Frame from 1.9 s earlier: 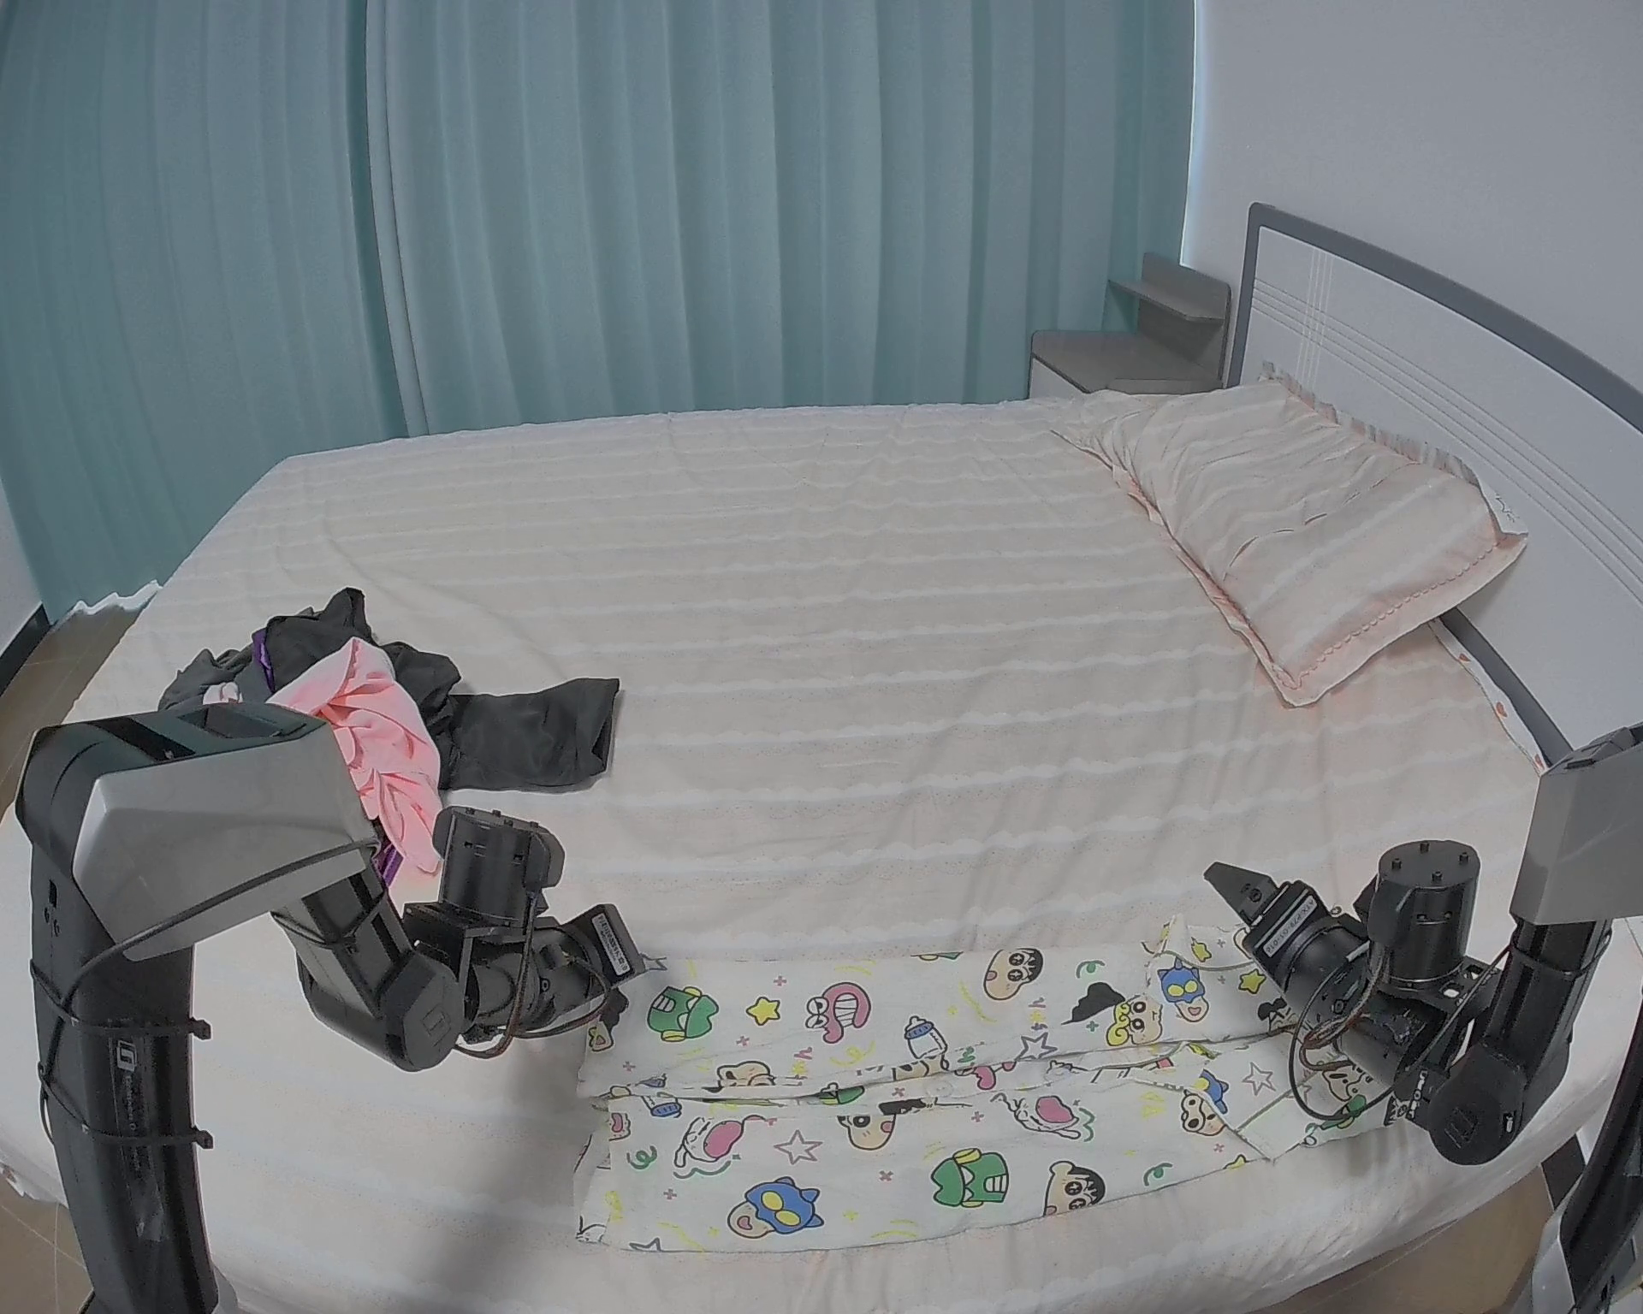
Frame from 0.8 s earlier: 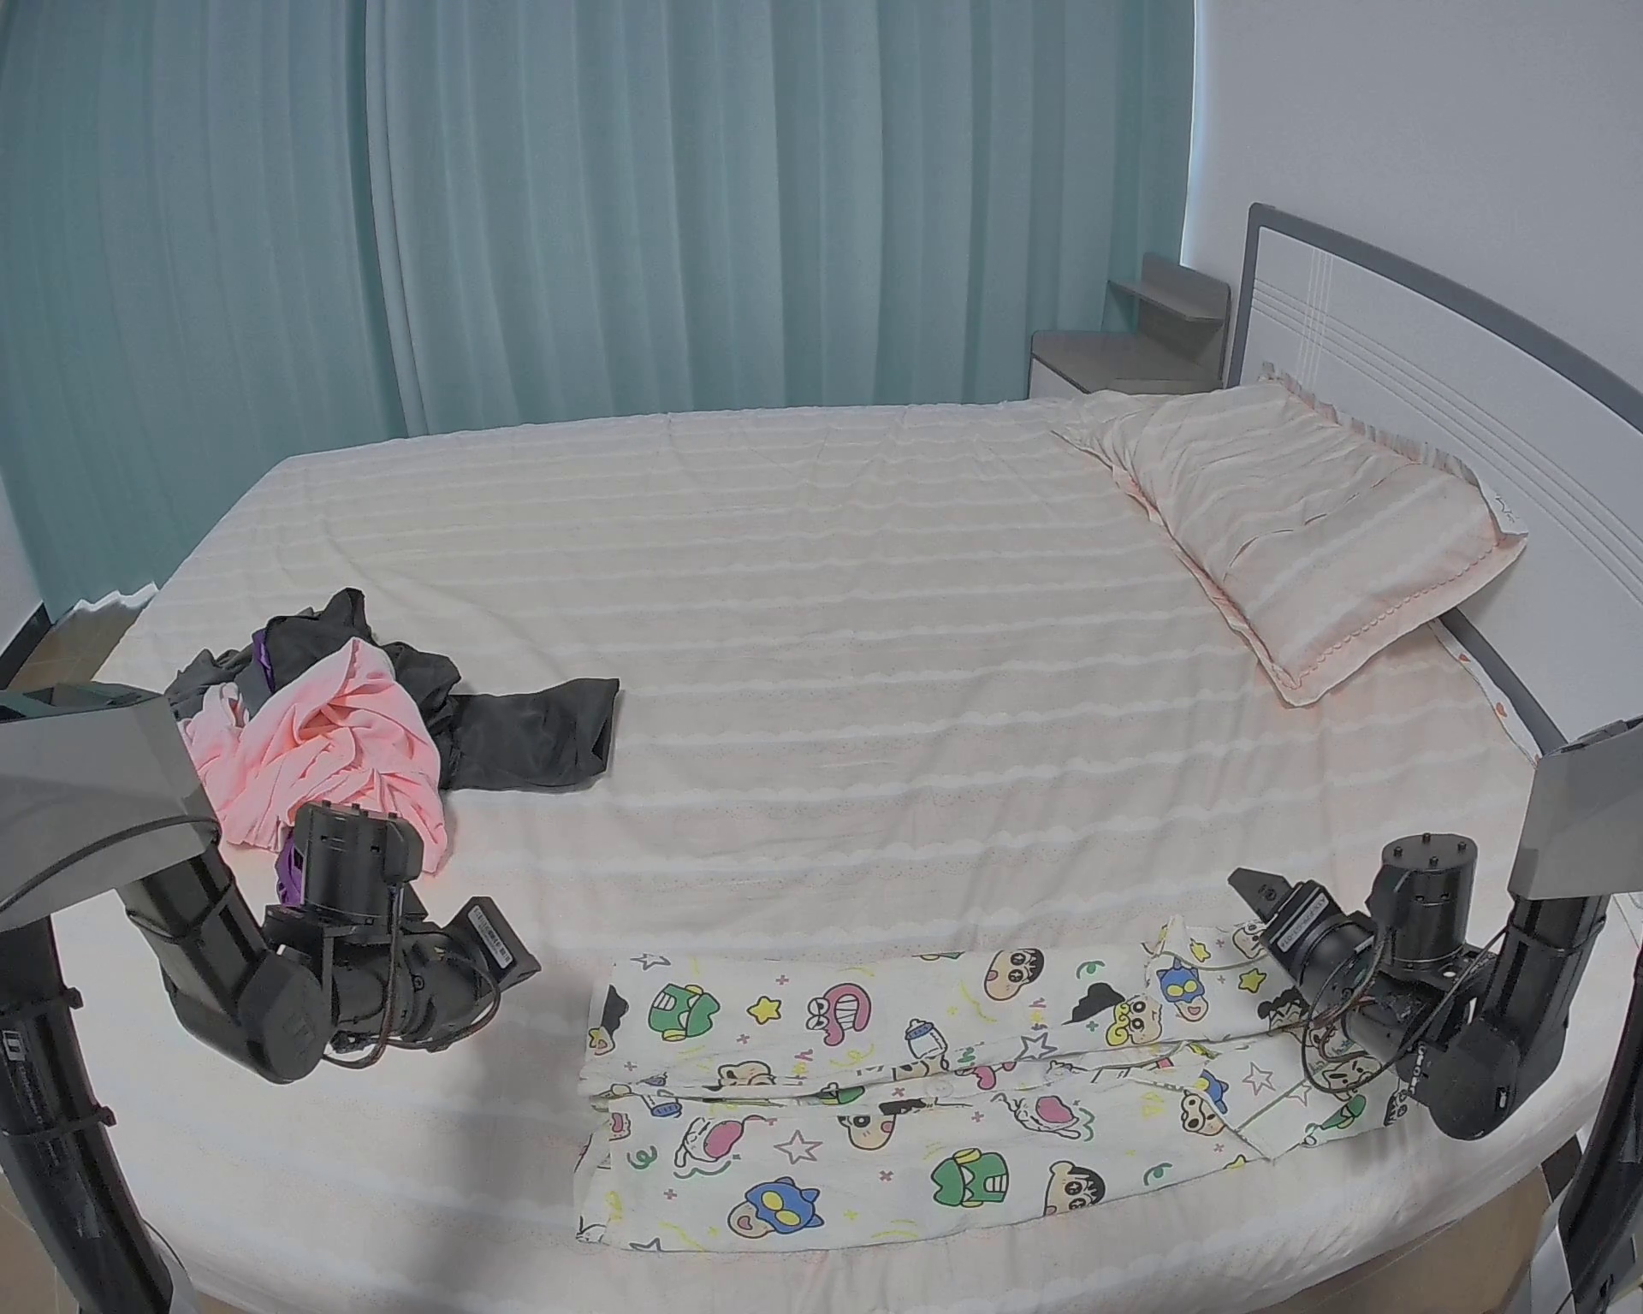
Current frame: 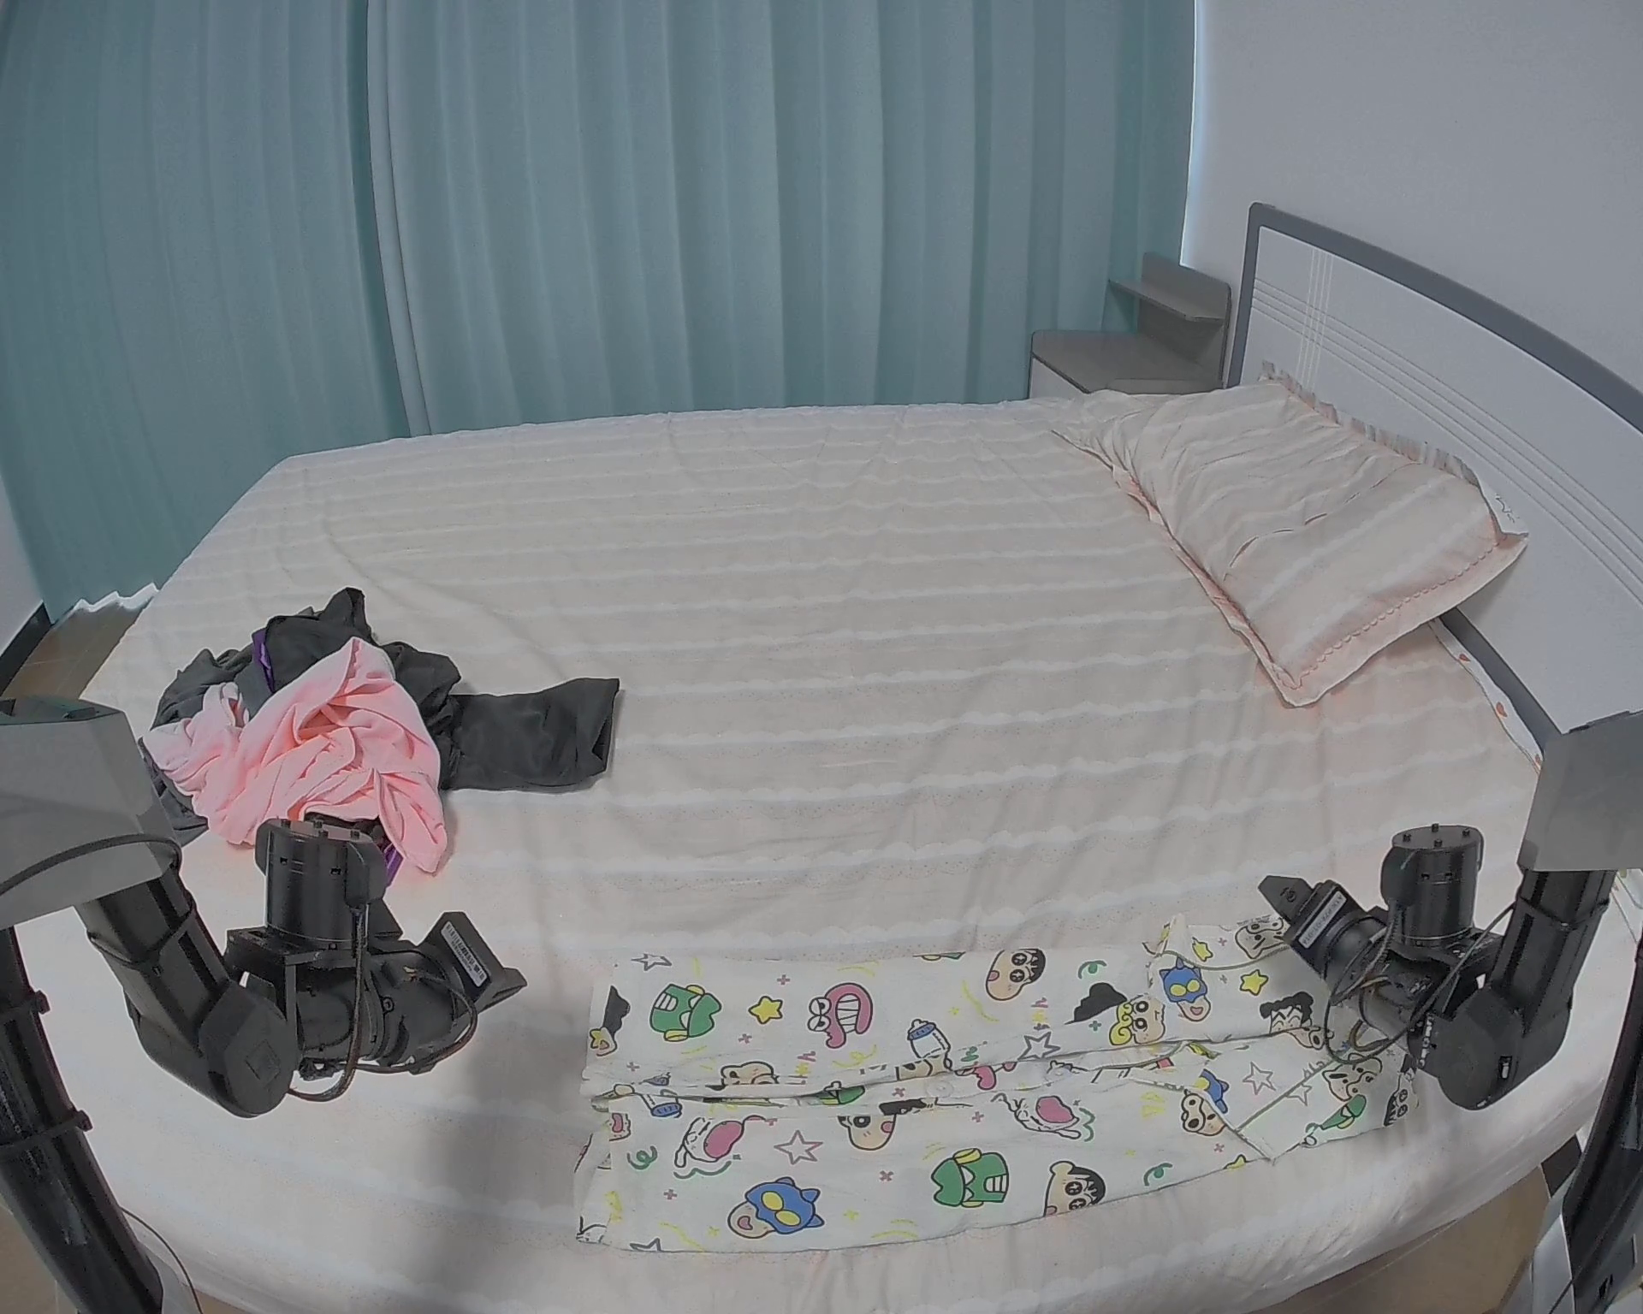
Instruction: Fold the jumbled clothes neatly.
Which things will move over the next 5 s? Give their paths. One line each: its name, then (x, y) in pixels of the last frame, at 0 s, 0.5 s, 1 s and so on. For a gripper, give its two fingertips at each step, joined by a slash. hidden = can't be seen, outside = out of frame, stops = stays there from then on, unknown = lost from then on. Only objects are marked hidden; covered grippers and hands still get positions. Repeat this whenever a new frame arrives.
robot's left gripper: (518, 981)/(521, 978) (518, 980)/(520, 977) (520, 989)/(523, 986) (521, 990)/(524, 987) (522, 993)/(524, 990) (524, 995)/(527, 992) (536, 1003)/(538, 1000) (589, 1042)/(593, 1039) (585, 1060)/(683, 1014) (599, 1083)/(712, 1062) (603, 1093)/(719, 1079)
robot's right gripper: (1271, 886)/(1338, 954) (1309, 945)/(1386, 982) (1282, 967)/(1362, 986) (1308, 963)/(1329, 968) (1328, 937)/(1332, 938) (1346, 945)/(1350, 946) (1336, 952)/(1360, 956) (1351, 916)/(1415, 957) (1345, 903)/(1405, 955) (1333, 909)/(1395, 959) (1323, 910)/(1385, 963)

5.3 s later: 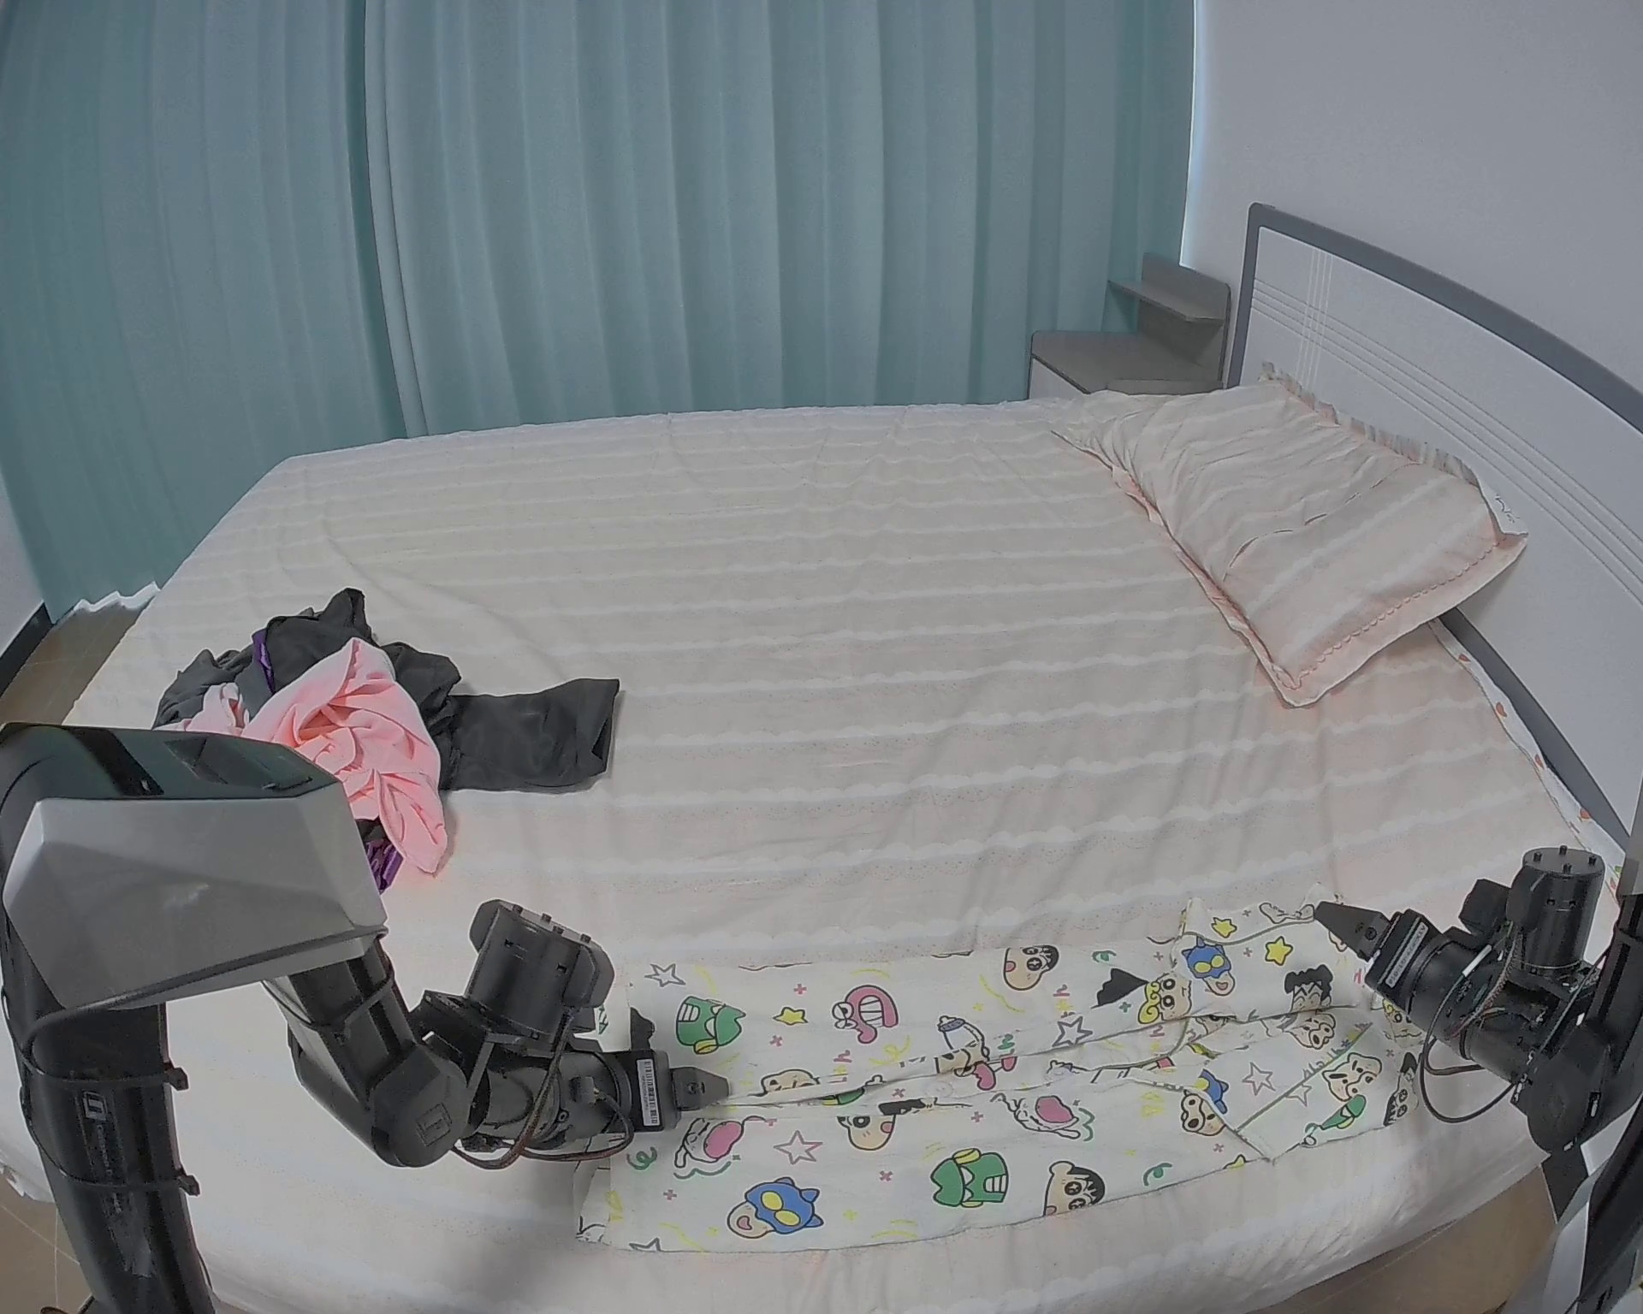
white cartoon-print garment: (1004, 1083) (1004, 1083) (1002, 1082) (989, 1079) (970, 1076) stops
robot's left gripper: (600, 1096)/(717, 1088) (600, 1106)/(719, 1103) (659, 1101)/(674, 1100) (630, 1087)/(638, 1087) (573, 1062)/(580, 1060) (600, 1061)/(609, 1060) (554, 1083)/(670, 1071) (532, 1043)/(629, 995) (506, 1060)/(595, 1007) (530, 1022)/(624, 973) (572, 1011)/(657, 975)

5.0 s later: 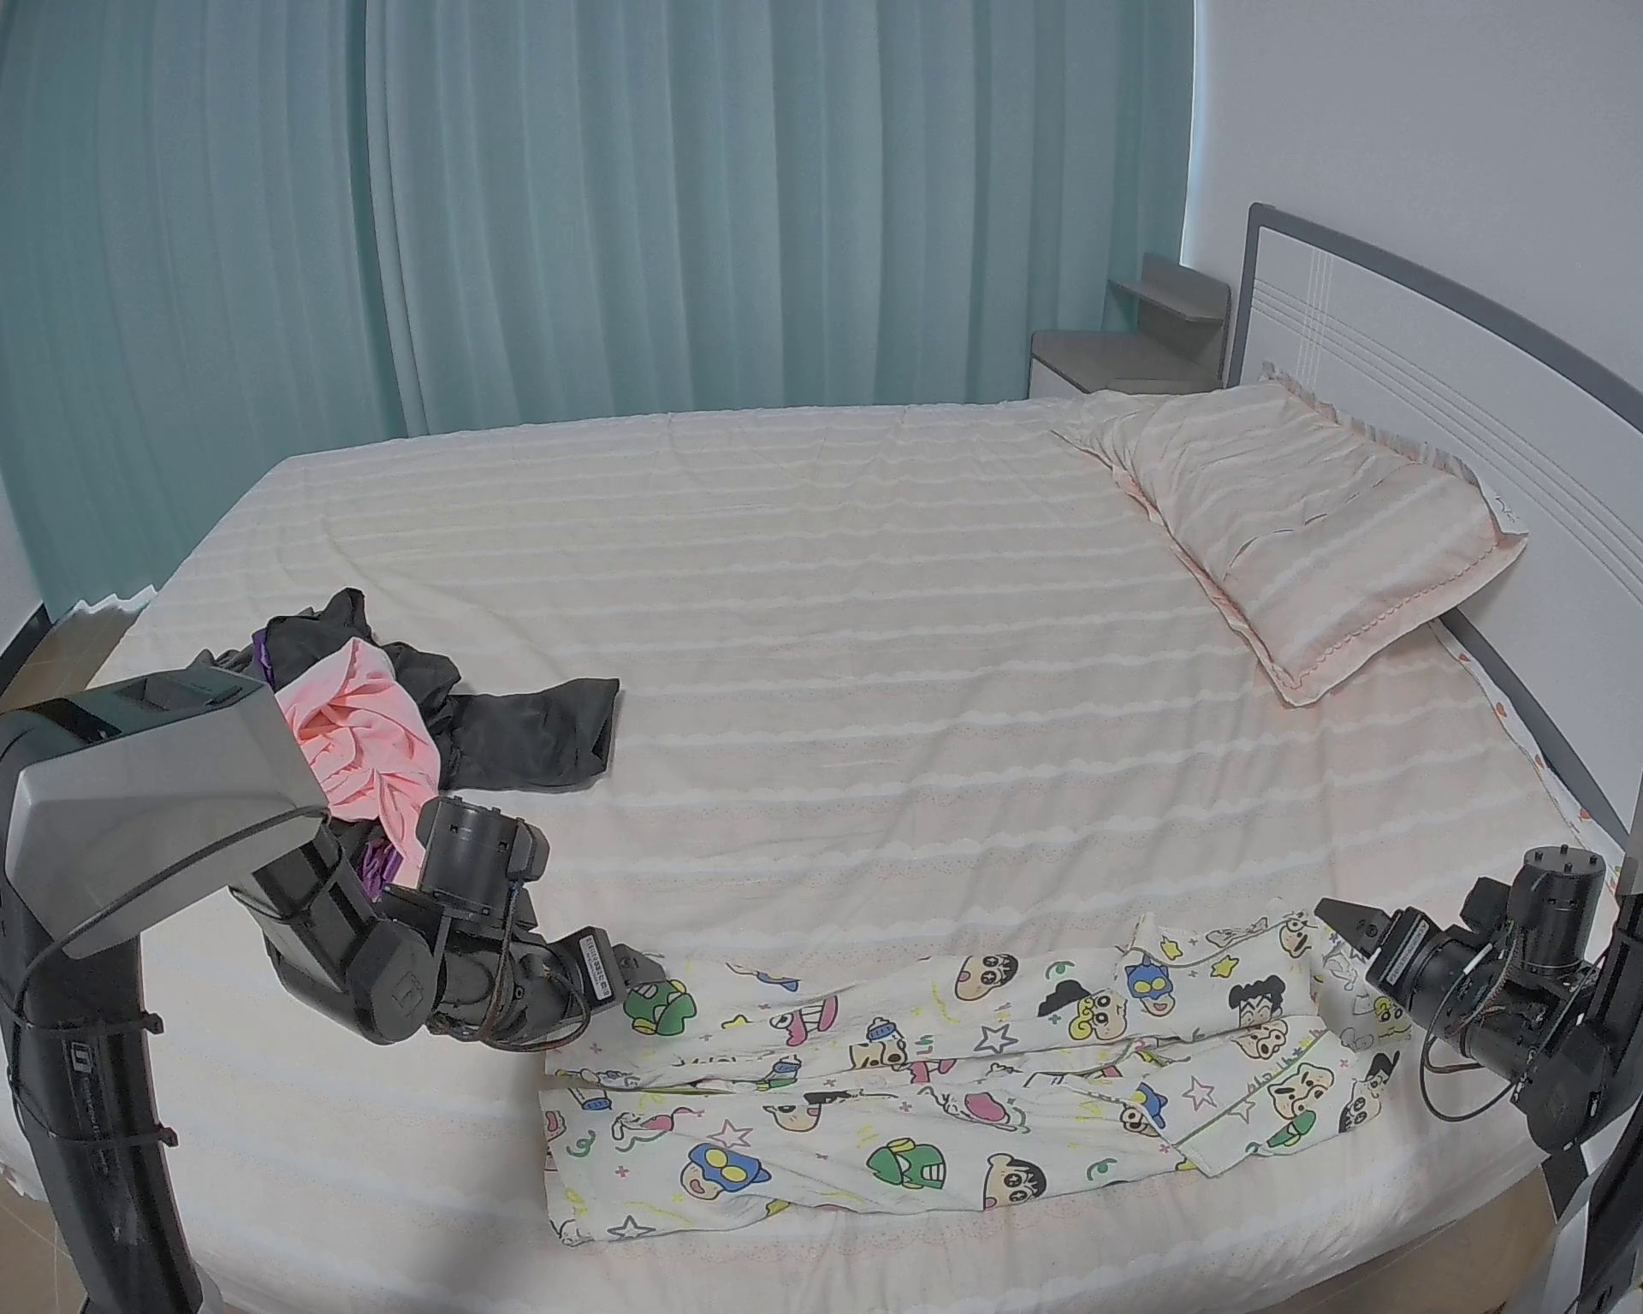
white cartoon-print garment: (965, 1078) (963, 1077) (961, 1076) (960, 1075) (960, 1075) (960, 1075) (954, 1074) (942, 1071) (922, 1068) (837, 1060) (806, 1060)
robot's left gripper: (572, 1011)/(657, 975) (598, 970)/(603, 968) (590, 964)/(605, 957) (542, 1037)/(642, 994) (581, 1065)/(690, 1035) (637, 1073)/(697, 1062) (653, 1072)/(659, 1071) (598, 1039)/(604, 1037) (572, 1026)/(578, 1024) (454, 985)/(458, 983) (427, 981)/(431, 978)

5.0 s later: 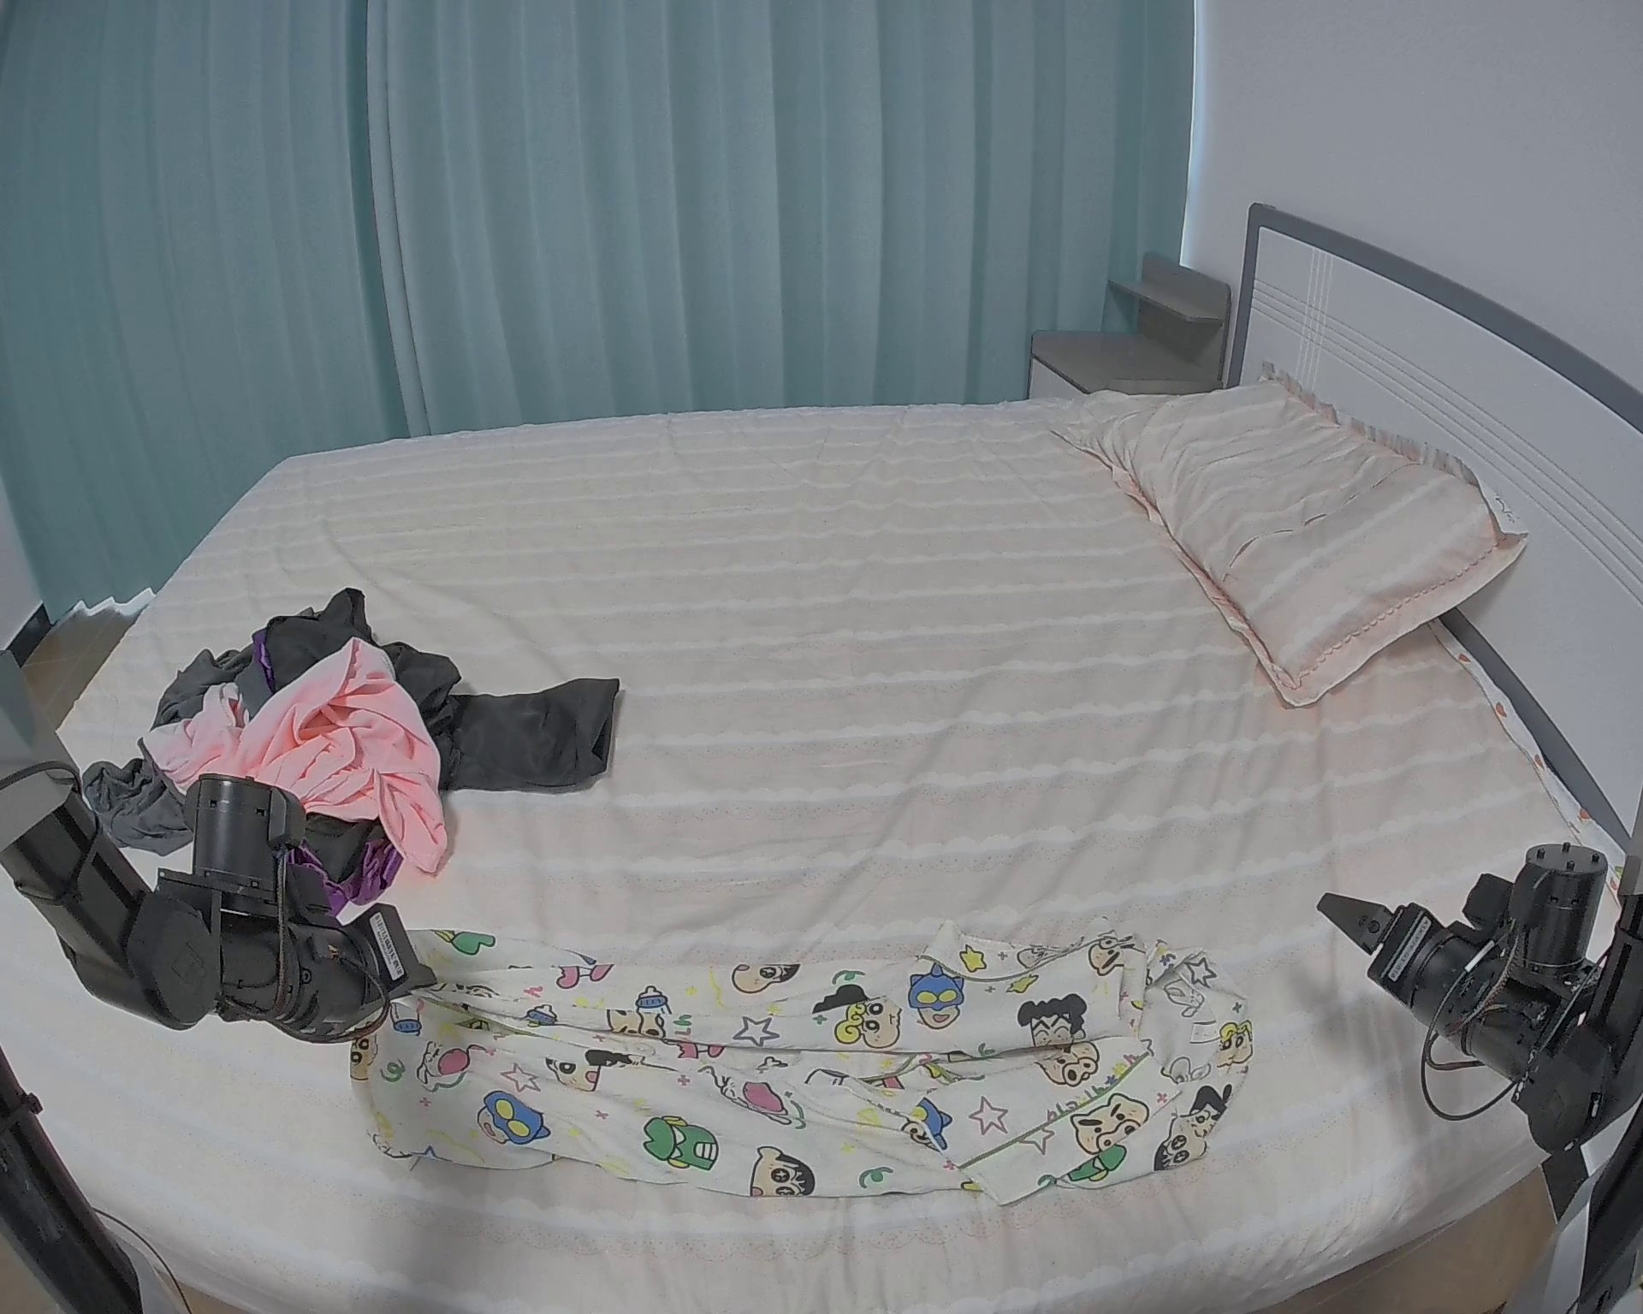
white cartoon-print garment: (806, 1060) (809, 1063) (809, 1063) (809, 1063) (811, 1063) (813, 1060) (874, 1053) (940, 1045) (988, 1039) (1018, 1034) (1005, 1038)
robot's left gripper: (427, 981)/(431, 978) (444, 993)/(448, 990) (447, 998)/(452, 995) (449, 999)/(453, 996) (454, 1000)/(459, 997) (468, 995)/(473, 992) (563, 940)/(569, 936) (892, 810)/(899, 804) (1075, 816)/(1083, 810) (1091, 788)/(1115, 760) (1039, 814)/(1121, 657)
robot's right gripper: (1326, 902)/(1388, 956) (1319, 915)/(1382, 967) (1232, 967)/(1305, 1004) (1166, 1022)/(1231, 1041) (1208, 1018)/(1212, 1020) (1174, 989)/(1254, 1018) (1209, 935)/(1285, 975) (1221, 918)/(1293, 962) (1220, 915)/(1292, 960) (1211, 921)/(1284, 964) (1210, 926)/(1284, 969)

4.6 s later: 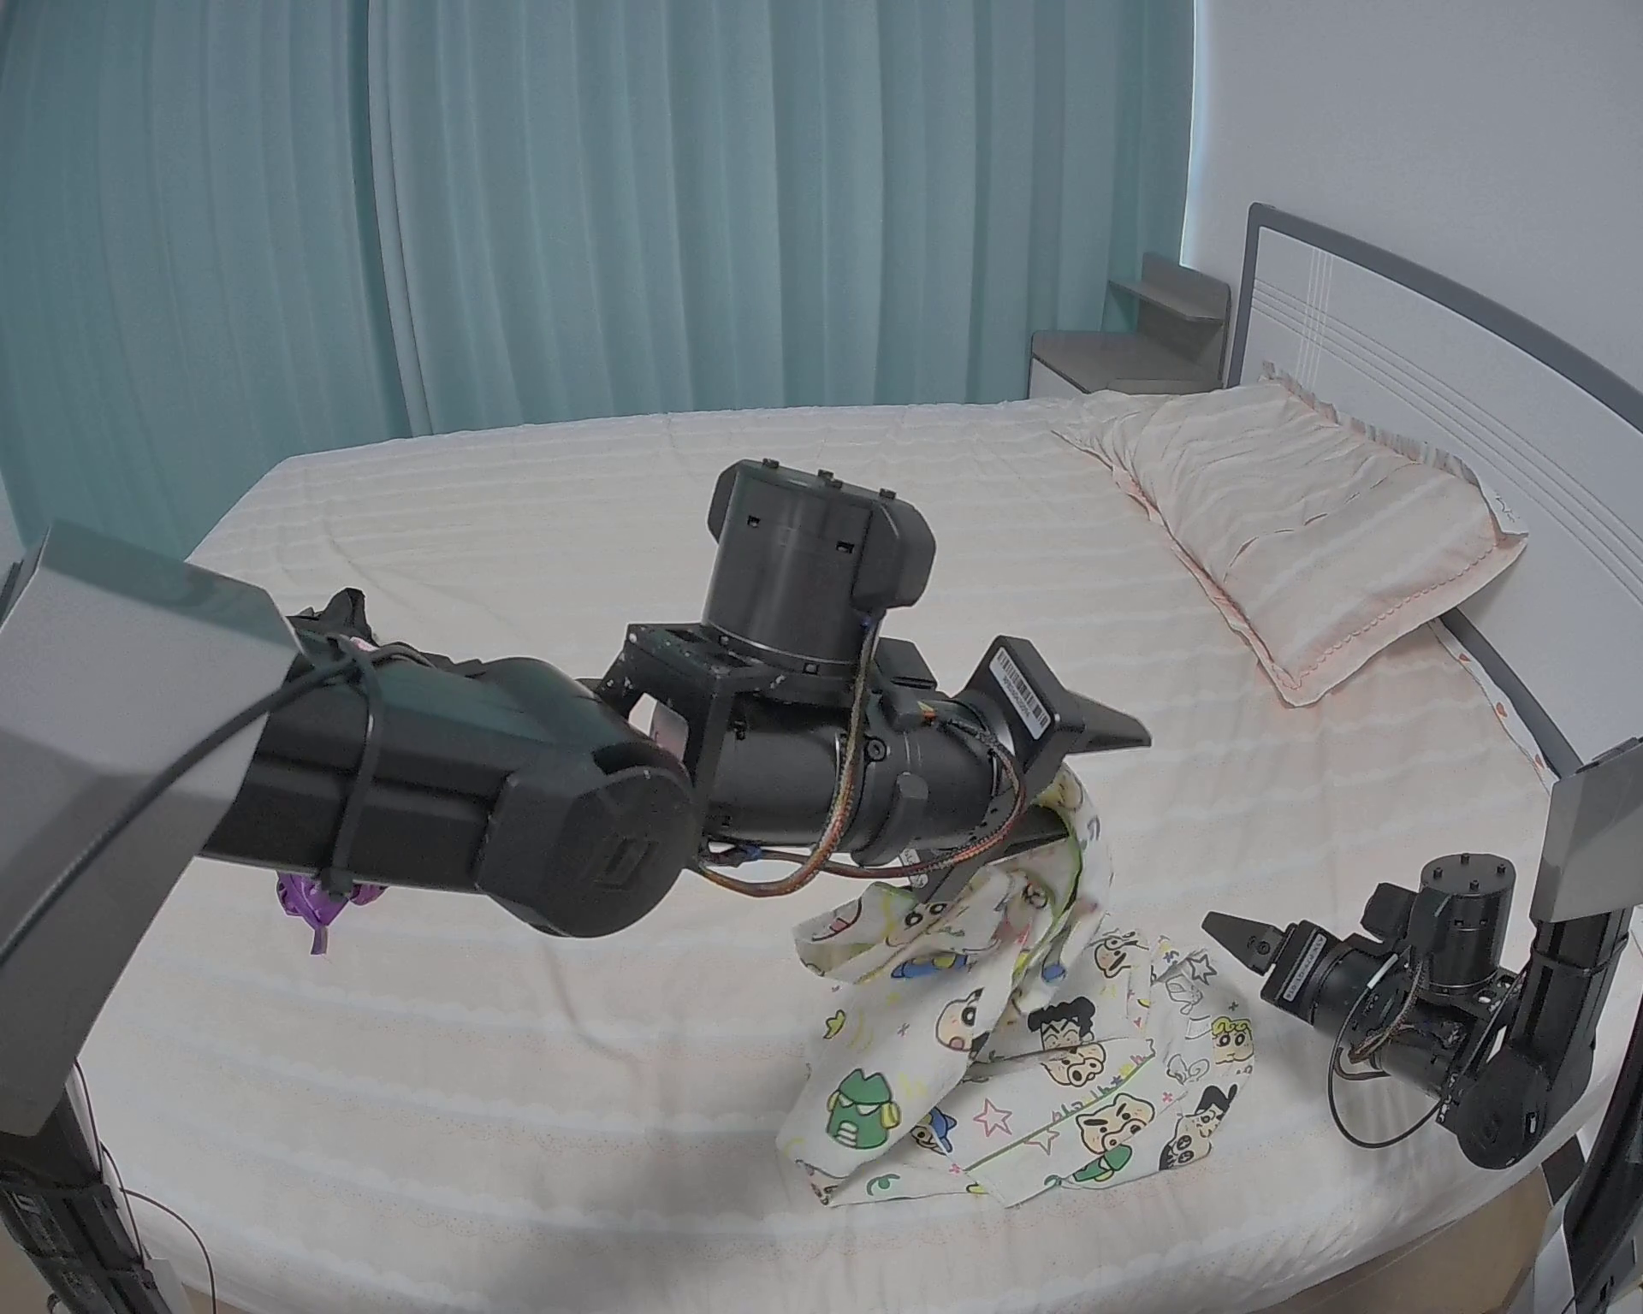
white cartoon-print garment: (1009, 1034) (1004, 1039) (1004, 1047) (1022, 1038) (1041, 1028) (1089, 1022) (1127, 1032) stops
robot's left gripper: (1073, 809)/(1132, 734) (1023, 835)/(1107, 681) (957, 919)/(1044, 770) (641, 919)/(702, 767) (587, 947)/(642, 791) (556, 931)/(599, 774) (555, 949)/(600, 796) (558, 978)/(608, 832) stops
robot's right gripper: (1211, 920)/(1285, 964) (1210, 927)/(1283, 970) (1208, 932)/(1282, 974) (1201, 930)/(1276, 974) (1195, 933)/(1271, 976) (1136, 901)/(1230, 928) (1003, 849)/(1119, 869) (872, 927)/(1003, 928) (861, 967)/(1002, 967) (908, 979)/(1045, 981) (992, 991)/(1006, 991)

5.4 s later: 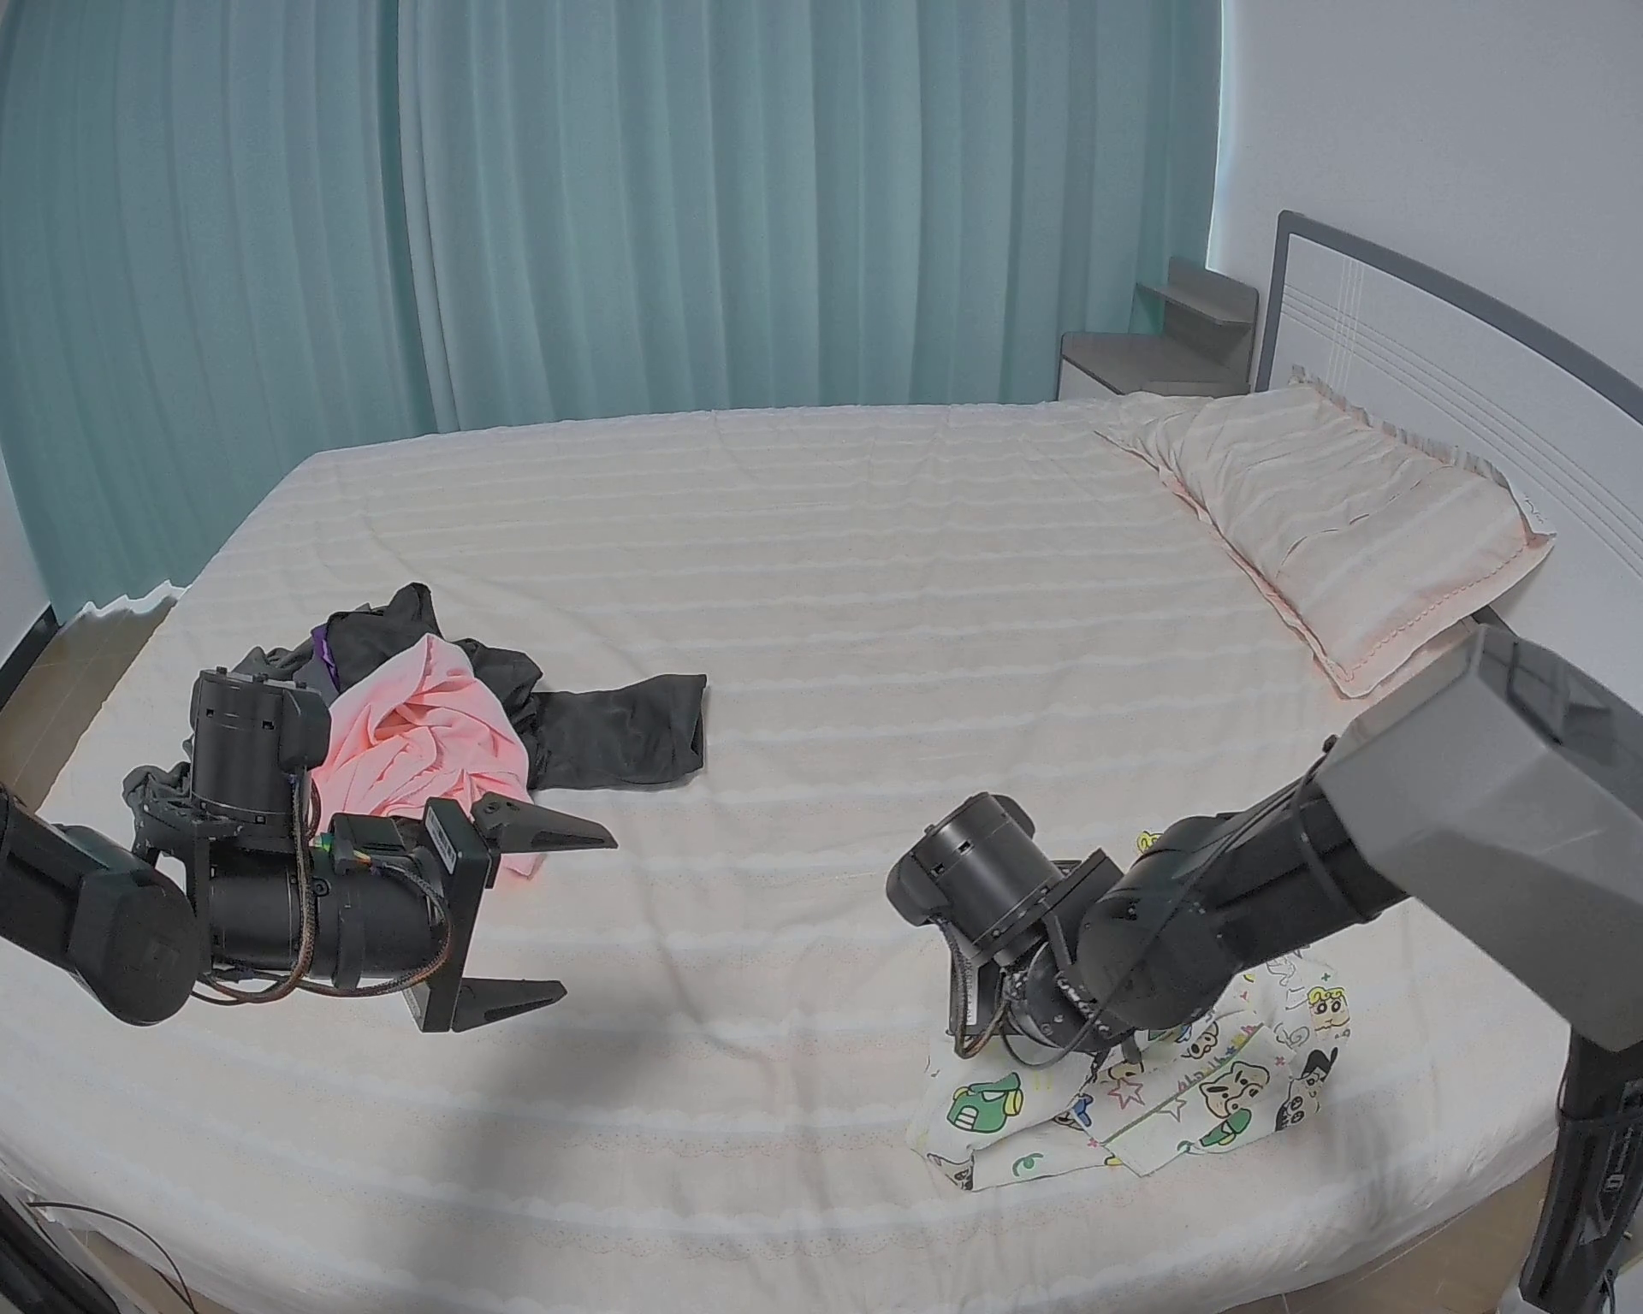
robot's left gripper: (563, 984)/(610, 843) (563, 990)/(610, 850) (563, 995)/(611, 856) (566, 1003)/(615, 864) (568, 1007)/(618, 869) (568, 1007)/(618, 870) (571, 1014)/(622, 878) stops
robot's right gripper: (1026, 985)/(1033, 985) (1214, 1004)/(1220, 1005) (1307, 1017)/(1313, 1018) (1336, 1072)/(1341, 1074) (1320, 1097)/(1382, 1117) (1294, 959)/(1394, 1006) (1124, 945)/(1244, 944) (1090, 945)/(1207, 911) (1154, 941)/(1202, 925) (1240, 938)/(1245, 937) (1292, 939)/(1296, 940)

